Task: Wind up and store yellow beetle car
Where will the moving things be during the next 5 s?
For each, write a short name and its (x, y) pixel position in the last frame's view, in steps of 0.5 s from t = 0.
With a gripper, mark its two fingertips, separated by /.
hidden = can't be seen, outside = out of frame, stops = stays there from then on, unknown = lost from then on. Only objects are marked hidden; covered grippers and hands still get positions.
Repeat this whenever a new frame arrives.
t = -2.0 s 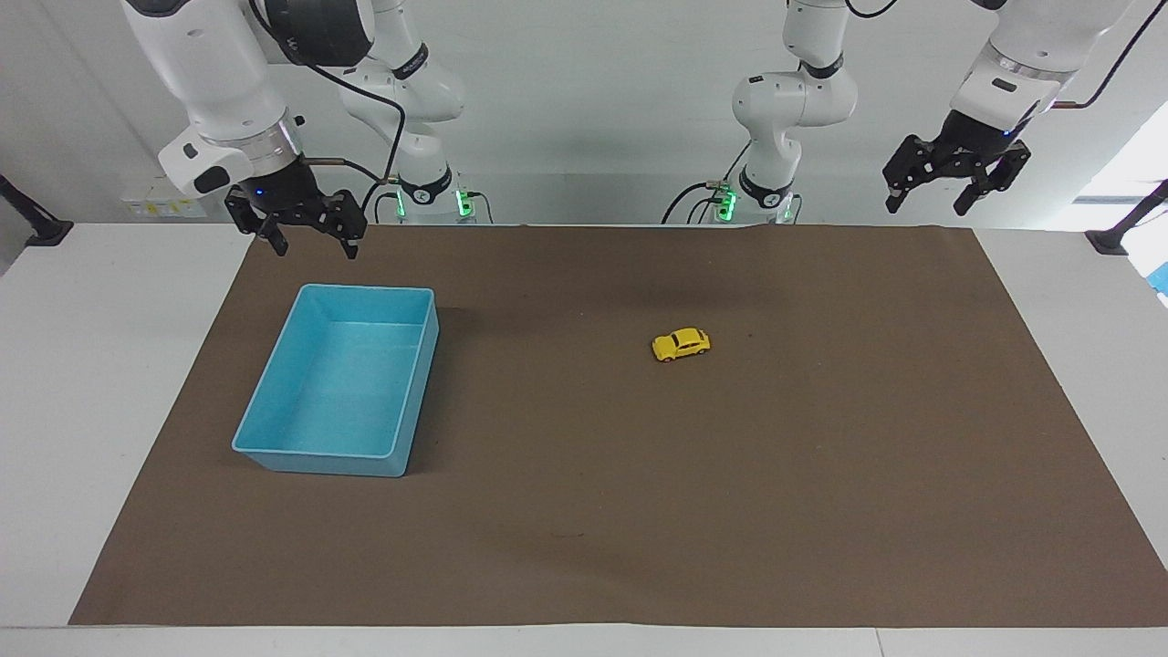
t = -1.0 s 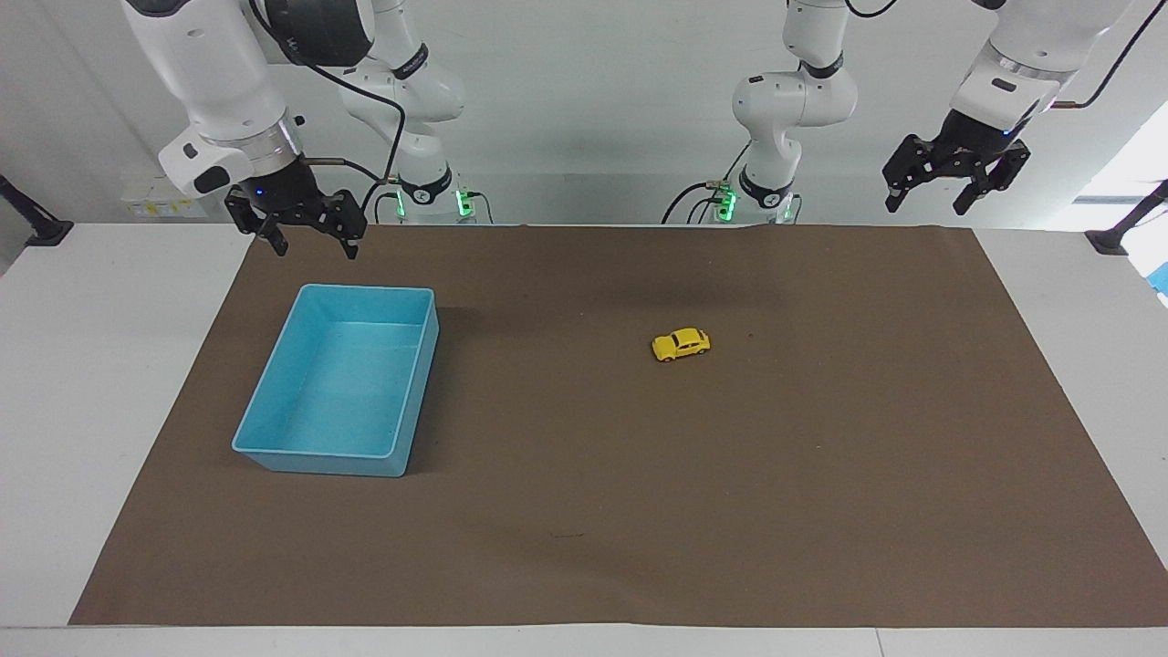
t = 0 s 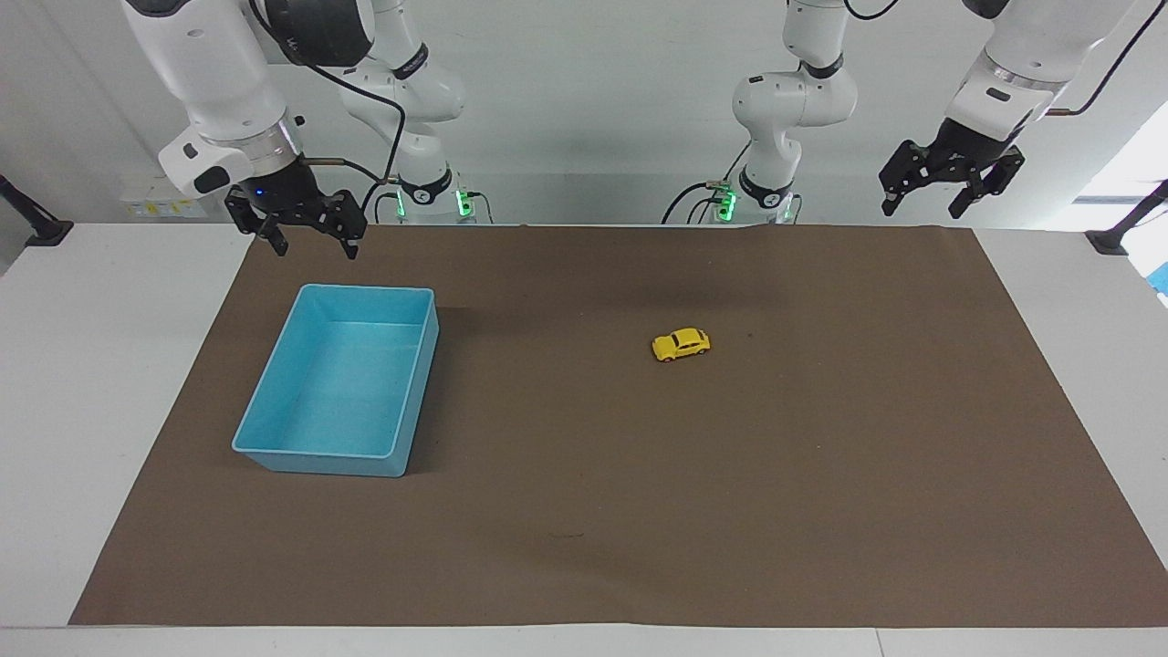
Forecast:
robot's left gripper: (891, 211)/(953, 212) (887, 214)/(949, 215) (885, 223)/(939, 213) (892, 233)/(930, 207) (919, 240)/(926, 201) (894, 261)/(884, 216) (853, 288)/(835, 242) (824, 309)/(796, 266) (765, 329)/(737, 287) (712, 343)/(690, 304) (700, 352)/(675, 316)

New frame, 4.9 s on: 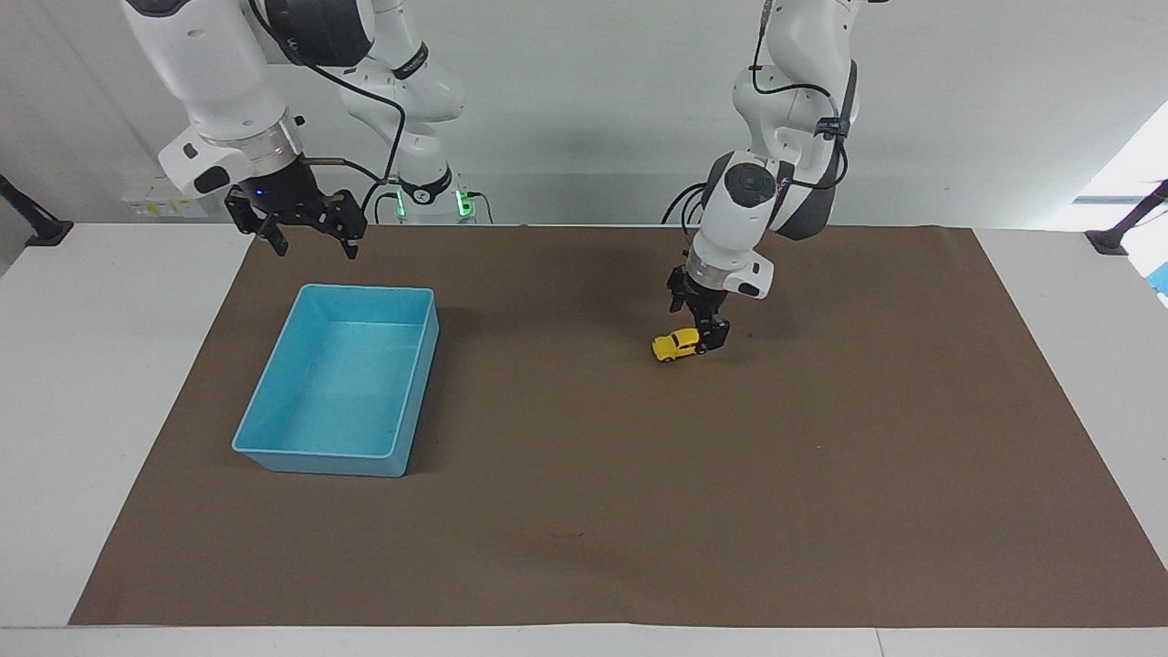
yellow toy beetle car: (681, 345) (681, 345) (681, 345) (679, 345) (685, 342) (721, 338) (742, 334) (745, 334) (680, 350) (528, 388) (480, 403)
robot's left gripper: (698, 351)/(674, 314) (701, 356)/(676, 321) (695, 354)/(672, 320) (687, 349)/(677, 334) (696, 347)/(685, 332) (732, 343)/(721, 327) (756, 341)/(745, 325) (765, 344)/(749, 322) (781, 348)/(754, 309) (787, 359)/(760, 319) (801, 372)/(776, 329)

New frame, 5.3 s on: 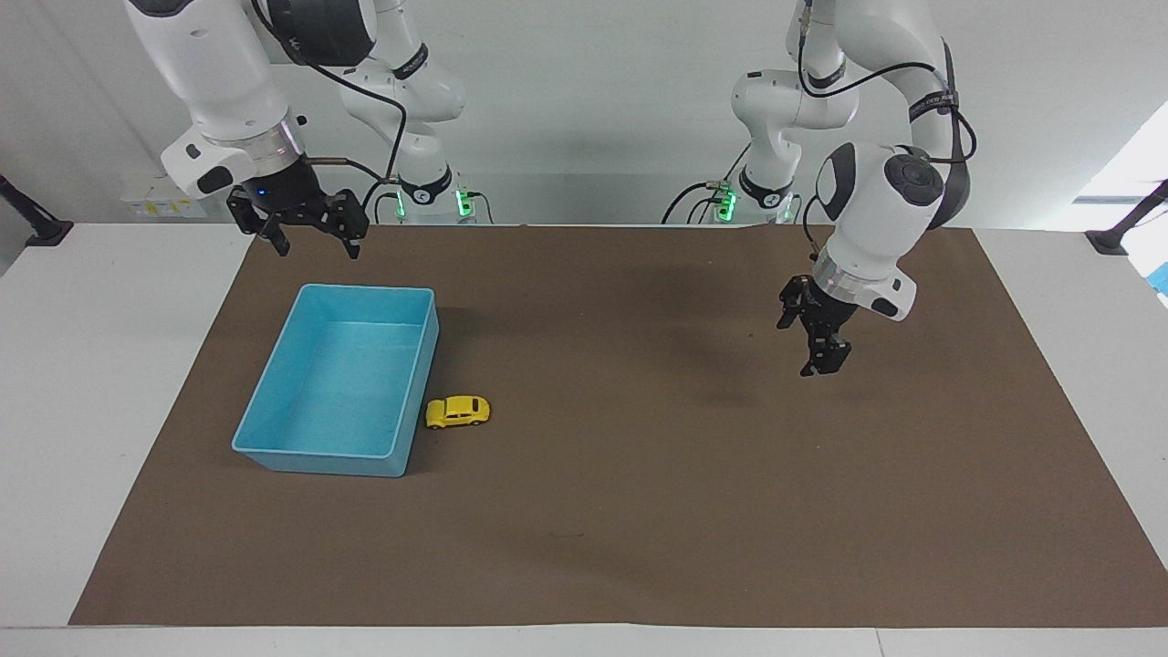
robot's left gripper: (807, 374)/(784, 331) (822, 372)/(806, 329) (831, 364)/(834, 324) (841, 353)/(864, 323) (849, 334)/(893, 318) (853, 311)/(910, 308) (869, 278)/(930, 277) (879, 250)/(942, 249) (889, 223)/(955, 222) stops
robot's right gripper: (287, 250)/(353, 253) (295, 258)/(358, 263) (330, 272)/(381, 292) (359, 275)/(392, 309) (395, 296)/(412, 341) (418, 321)/(426, 367) (442, 352)/(441, 398) (456, 372)/(456, 417) (453, 381)/(457, 424) (456, 384)/(459, 426) (456, 397)/(457, 417)

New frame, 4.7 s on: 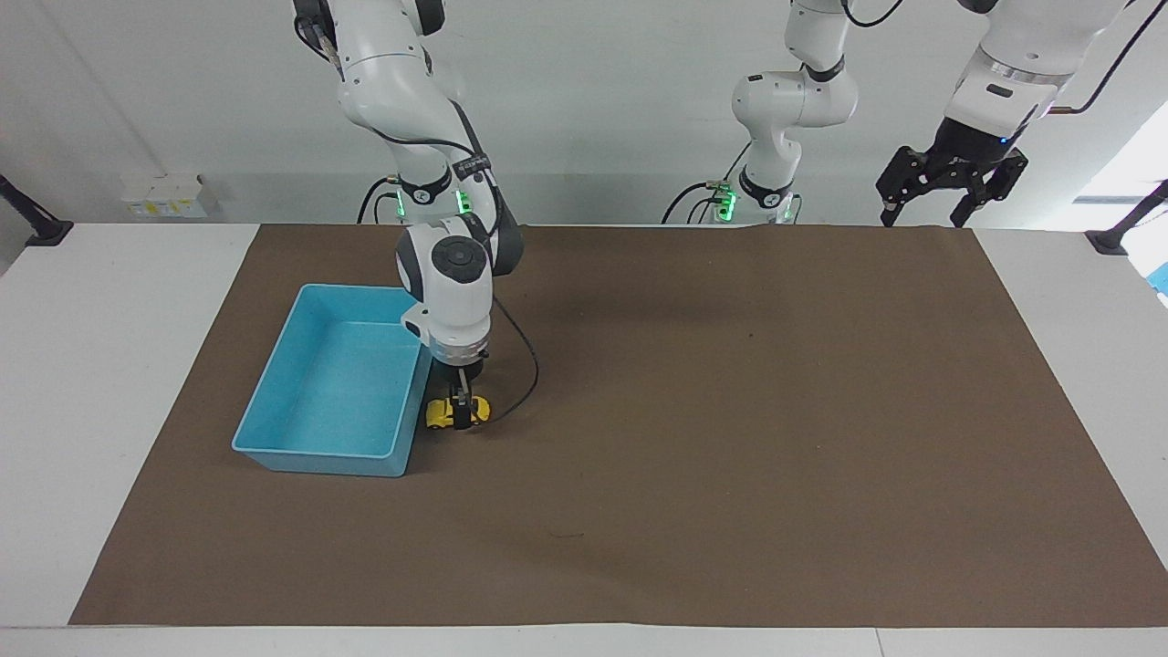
yellow toy beetle car: (458, 411) (455, 405) (463, 390) (461, 359) (431, 343) (389, 334) (347, 339) (314, 347) (324, 352) (349, 366) (352, 372)
robot's right gripper: (455, 386)/(458, 424) (458, 396)/(461, 416) (469, 383)/(473, 404) (462, 350)/(466, 371) (435, 329)/(446, 349) (390, 318)/(411, 332) (340, 323)/(365, 332) (309, 332)/(336, 336) (327, 347)/(353, 350) (342, 357)/(366, 358) (344, 366)/(367, 368)

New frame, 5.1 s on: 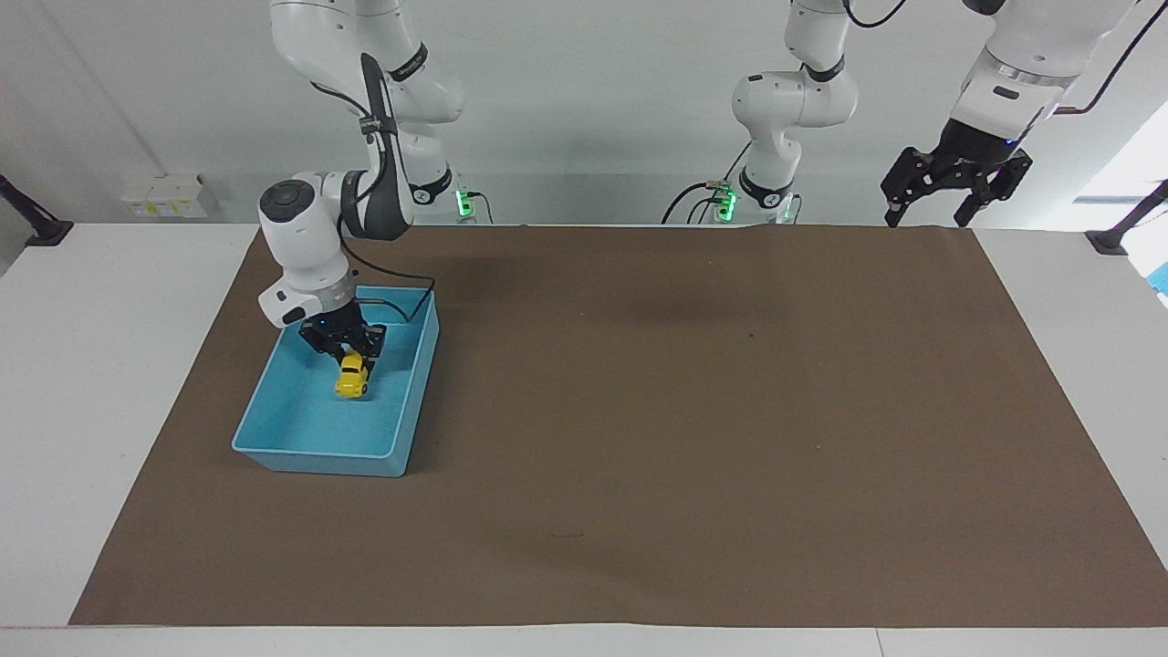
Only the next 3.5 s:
robot's right gripper: (344, 368)/(368, 369) (345, 370)/(372, 372) (319, 360)/(371, 363) (291, 330)/(346, 339) (283, 297)/(341, 308) (267, 259)/(329, 270) (265, 250)/(329, 258) (267, 250)/(330, 258)

